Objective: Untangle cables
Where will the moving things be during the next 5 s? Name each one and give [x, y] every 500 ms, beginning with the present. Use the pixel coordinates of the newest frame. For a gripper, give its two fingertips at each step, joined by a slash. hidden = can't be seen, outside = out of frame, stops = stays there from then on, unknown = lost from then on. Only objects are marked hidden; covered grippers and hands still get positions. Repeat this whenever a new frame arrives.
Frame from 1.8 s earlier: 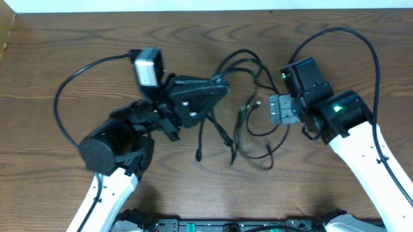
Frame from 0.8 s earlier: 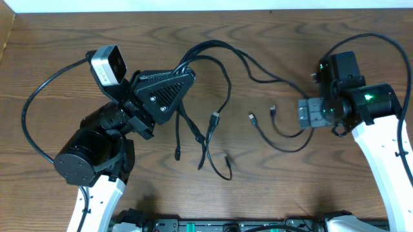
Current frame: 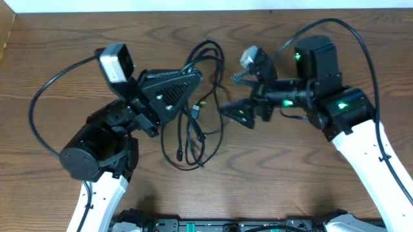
thick black cable: [200, 97] [216, 102] [227, 98] [227, 120] [225, 130] [226, 133] [227, 133] [227, 133] [227, 133] [235, 122] [255, 95]
long thin black cable: [196, 110] [217, 118] [235, 107] [219, 116] [201, 124] [194, 127] stops
thin black cable: [201, 113] [217, 118] [243, 106] [246, 121] [237, 129] stops
robot's left gripper: [199, 75]/[199, 76] [224, 79]/[223, 80] [221, 79]/[220, 81] [224, 68]/[232, 75] [193, 111]/[218, 107] [150, 142]/[182, 136] [132, 151]/[166, 143] [122, 154]/[158, 148] stops
robot's right gripper: [219, 108]/[233, 81] [224, 93]/[255, 79] [278, 103]/[314, 99] [278, 108]/[315, 99] [282, 112]/[321, 102] [270, 115]/[305, 104] [247, 107]/[275, 93] [228, 112]/[247, 99] [226, 112]/[233, 106] [232, 105]/[232, 105] [258, 47]/[258, 47]

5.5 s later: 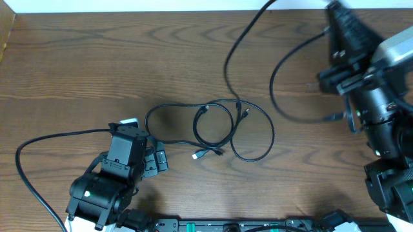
thick black cable: [274, 68] [334, 58] [368, 66] [386, 87] [394, 106] [393, 122] [391, 127] stops
robot's right gripper: [338, 4]/[338, 4] outside outside outside outside outside outside outside outside outside [402, 104]/[409, 137]

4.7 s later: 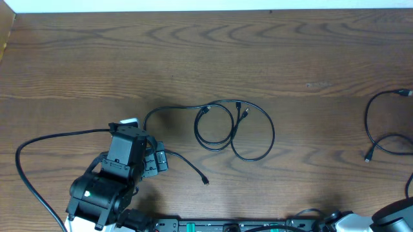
long thin black cable: [190, 132] [190, 132] [190, 132] [190, 132] [190, 132] [190, 132] [190, 132] [190, 132] [197, 127] [209, 119] [210, 119]
thin black cable: [235, 130] [235, 130] [235, 130] [235, 130] [235, 130] [235, 130] [235, 130] [235, 131] [244, 116] [261, 95] [269, 98]
robot's right gripper: outside [383, 98]/[396, 127] [325, 85]/[350, 98] [270, 90]/[297, 84] [257, 95]/[279, 84] [254, 112]/[267, 101] [253, 112]/[260, 103] [257, 111]/[257, 111] [261, 96]/[261, 96] [291, 19]/[291, 19] [276, 48]/[299, 33]

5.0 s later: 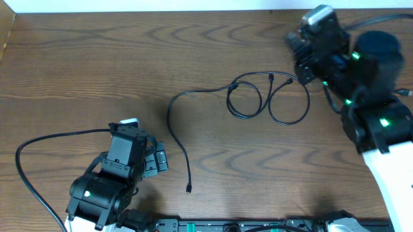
long thin black cable: [210, 119] [210, 119] [210, 119] [209, 119] [218, 105] [240, 102] [264, 118] [266, 119] [266, 119] [270, 102] [280, 68]
robot's right gripper: [280, 44]/[299, 31] [254, 75]/[277, 60] [244, 94]/[261, 82] [247, 90]/[248, 89] [252, 79]/[252, 79] [286, 13]/[286, 13] [292, 31]/[322, 13] [271, 75]/[296, 55] [262, 95]/[280, 79] [266, 97]/[269, 95] [277, 79]/[277, 79]

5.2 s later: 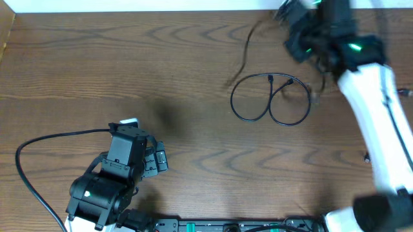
long thin black cable: [284, 52] [374, 52] [400, 58] [408, 81] [408, 93] [408, 102] [408, 102] hidden [408, 102] stops
robot's right gripper: [295, 24]/[295, 24] outside outside outside outside outside outside [350, 58]/[375, 66] [288, 66]/[316, 74] [265, 95]/[287, 103] [266, 99]/[282, 102]

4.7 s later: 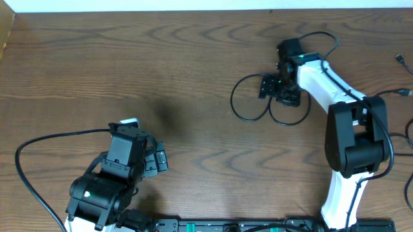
thin black cable: [271, 99] [273, 99] [277, 99] [299, 98] [350, 101] [366, 106] [372, 108] stops
robot's right gripper: [261, 96]/[283, 102] [269, 100]/[284, 103] [276, 103]/[276, 103] [298, 98]/[298, 98] [367, 109]/[367, 109] [374, 104]/[379, 107] [386, 66]/[400, 72] [376, 65]/outside [384, 77]/outside [383, 75]/outside [358, 76]/[406, 79]

